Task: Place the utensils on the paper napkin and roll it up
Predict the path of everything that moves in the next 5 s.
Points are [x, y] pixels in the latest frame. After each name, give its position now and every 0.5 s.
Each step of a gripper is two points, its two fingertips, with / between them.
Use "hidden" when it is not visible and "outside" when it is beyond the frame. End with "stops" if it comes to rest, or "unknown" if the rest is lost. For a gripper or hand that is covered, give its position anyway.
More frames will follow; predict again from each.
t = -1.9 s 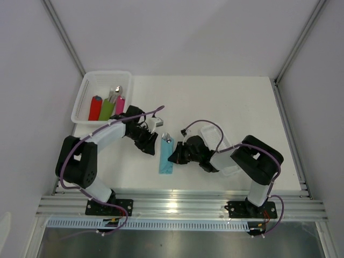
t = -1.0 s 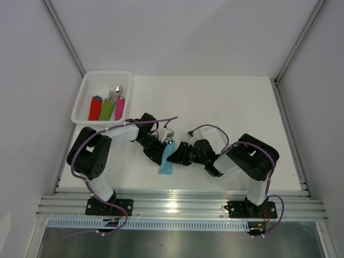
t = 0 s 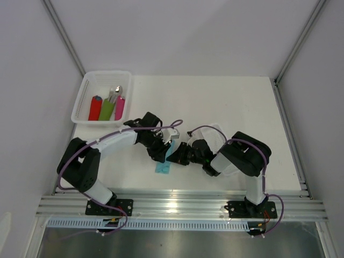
robot's left gripper: [163, 158]/[164, 162] [164, 166]/[166, 170] [164, 166]/[166, 170] [164, 165]/[166, 170] [166, 164]/[166, 167] [167, 164]/[167, 168] [165, 164]/[166, 169] [151, 152]/[154, 157] [149, 151]/[152, 156] stops

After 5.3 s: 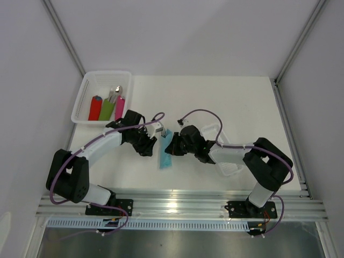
robot's left gripper: [149, 150]/[152, 155] [154, 158]/[157, 163] [157, 160]/[160, 164] [158, 159]/[161, 163] [158, 159]/[161, 162] [152, 152]/[156, 157] [153, 145]/[157, 148] [156, 149]/[160, 152] [159, 147]/[163, 149] [157, 147]/[161, 149] [153, 148]/[158, 150]
robot's right gripper: [166, 150]/[166, 150] [167, 157]/[167, 157] [165, 157]/[169, 158] [164, 155]/[169, 157] [161, 153]/[165, 156] [161, 154]/[166, 156] [160, 154]/[165, 156] [158, 154]/[163, 155] [157, 152]/[162, 155] [163, 152]/[167, 154] [160, 150]/[164, 152]

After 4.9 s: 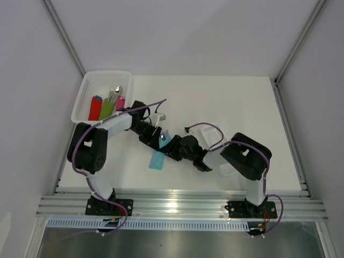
blue napkin roll with utensils: [160, 150] [160, 149] [159, 149] [160, 150] [159, 153] [159, 152] [158, 150] [156, 143] [148, 123] [132, 107] [117, 100]
robot's left gripper: [154, 147]/[159, 150] [154, 150]/[158, 152] [148, 146]/[153, 148] [138, 144]/[143, 147] [136, 143]/[141, 146] [136, 143]/[141, 146] [135, 143]/[140, 146] [133, 142]/[138, 145] [122, 140]/[128, 142] [112, 140]/[118, 142] [106, 145]/[113, 146]
robot's right gripper: [161, 150]/[165, 153] [161, 149]/[163, 151] [162, 150]/[162, 150] [162, 152]/[162, 152] [160, 153]/[160, 153] [160, 152]/[160, 152] [159, 150]/[159, 150] [158, 146]/[158, 146] [151, 128]/[151, 128] [134, 107]/[134, 107] [114, 99]/[114, 99]

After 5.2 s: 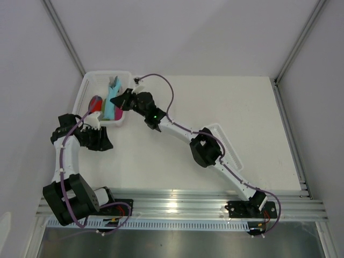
blue napkin roll with utensils: [112, 99] [113, 104] [114, 104] [115, 106] [116, 108] [116, 108] [115, 108] [114, 111] [112, 118] [111, 123] [111, 119]
large white plastic basket: [102, 97] [102, 97] [102, 97] [102, 97] [102, 97] [102, 97] [102, 99] [99, 101] [98, 104] stops
red napkin roll: [95, 108] [95, 108] [95, 108] [95, 108] [95, 108] [95, 108] [95, 109] [93, 112] [91, 115] [91, 116] hidden
green napkin roll: [106, 106] [106, 107] [106, 107] [106, 107] [106, 107] [106, 107] [106, 108] [104, 111] [103, 114] stops
pink napkin roll: [119, 105] [119, 105] [119, 105] [119, 105] [119, 105] [119, 105] [119, 106] [117, 109] [116, 111] stops
robot's left gripper: [106, 145]/[112, 146] [91, 123]/[99, 124] [72, 112]/[81, 112] [68, 111]/[78, 111] [74, 115]/[83, 115] [81, 118]/[89, 118] [83, 119]/[91, 119] [82, 122]/[89, 123] [79, 125]/[87, 125] [84, 126]/[91, 127] [93, 125]/[100, 126]
robot's right gripper: [111, 100]/[111, 100] [113, 104]/[113, 104] [113, 105]/[113, 105] [114, 106]/[114, 106] [116, 109]/[116, 109] [116, 109]/[116, 109] [116, 109]/[116, 109] [114, 112]/[114, 112] [112, 120]/[112, 120] [112, 124]/[112, 124] [110, 120]/[110, 120]

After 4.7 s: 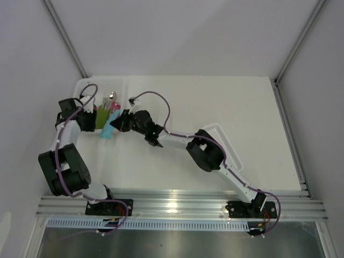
blue napkin roll with utensils: [111, 123] [112, 116] [112, 110] [113, 109] [113, 111] [114, 115] [118, 121] [118, 124] stops
large white plastic basket: [97, 105] [97, 105] [97, 105] [97, 105] [97, 107] [98, 108] [104, 108] [105, 110] stops
red napkin roll: [91, 116] hidden hidden hidden hidden [89, 120] hidden hidden [95, 122] stops
green napkin roll: [103, 114] [103, 114] [103, 114] [103, 114] [103, 116] [104, 118] [105, 119] [106, 122] stops
pink napkin roll: [115, 112] [115, 112] [115, 112] [115, 112] [115, 114] [115, 116] [115, 118] [115, 121] stops
robot's left gripper: [88, 125]/[95, 127] [93, 125]/[100, 126] [93, 125]/[100, 126] [92, 124]/[99, 126] [92, 125]/[99, 127] [93, 127]/[100, 129] [93, 128]/[100, 129] [90, 120]/[98, 121] [75, 109]/[85, 111] [77, 113]/[86, 115] [71, 106]/[82, 108]
robot's right gripper: [111, 124]/[111, 124] [110, 117]/[110, 117] [112, 112]/[112, 112] [111, 111]/[111, 111] [113, 115]/[113, 115] [113, 119]/[113, 119] [119, 128]/[119, 128] [117, 131]/[117, 131] stops

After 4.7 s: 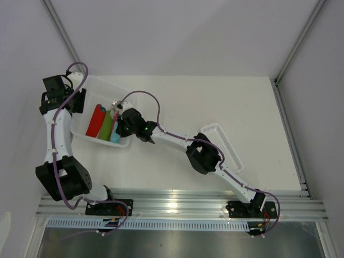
blue napkin roll with utensils: [117, 126] [118, 127] [117, 127] [117, 128] [111, 126] [110, 128] [111, 129] [113, 131] [113, 132] stops
large white plastic basket: [105, 111] [106, 111] [107, 112] [107, 112] [108, 114] [109, 115] [111, 117] [112, 119] [112, 120] stops
red napkin roll: [96, 121] [97, 121] [98, 121] [99, 121] [99, 123] [100, 124] [102, 125] [105, 126] [106, 127] stops
green napkin roll: [107, 124] [107, 124] [108, 124] [109, 125] [109, 127] [110, 128] [112, 129] [114, 130] [115, 132] stops
pink napkin roll: [116, 123] [116, 123] [118, 124] [120, 126] [120, 130] [121, 132] [123, 132] [126, 133] stops
robot's left gripper: [71, 104]/[82, 107] [74, 113]/[84, 116] [76, 114]/[79, 115] [78, 114]/[80, 115] [79, 116]/[80, 116] [80, 117]/[82, 117] [81, 120]/[83, 120] [84, 122]/[85, 122] [85, 124]/[86, 124] stops
robot's right gripper: [117, 132]/[117, 132] [118, 132]/[118, 132] [117, 132]/[117, 132] [117, 132]/[117, 132] [112, 128]/[112, 128] [109, 130]/[109, 130] [112, 130]/[112, 130] [114, 131]/[117, 130] [114, 132]/[120, 131] [114, 133]/[121, 131] [114, 132]/[122, 130]

